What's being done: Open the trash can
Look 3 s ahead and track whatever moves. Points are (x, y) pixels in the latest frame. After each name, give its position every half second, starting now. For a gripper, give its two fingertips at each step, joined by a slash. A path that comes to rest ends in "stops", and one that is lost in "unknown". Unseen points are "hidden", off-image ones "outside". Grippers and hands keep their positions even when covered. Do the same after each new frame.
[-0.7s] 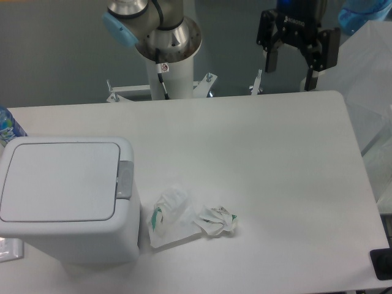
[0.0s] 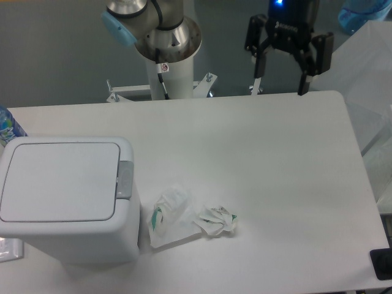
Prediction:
gripper: (306, 91)/(264, 76) (273, 127)/(227, 113) (244, 144)/(193, 132) (195, 181)/(148, 165) (180, 194)/(133, 179) (174, 199)/(128, 184) (174, 201)/(128, 186)

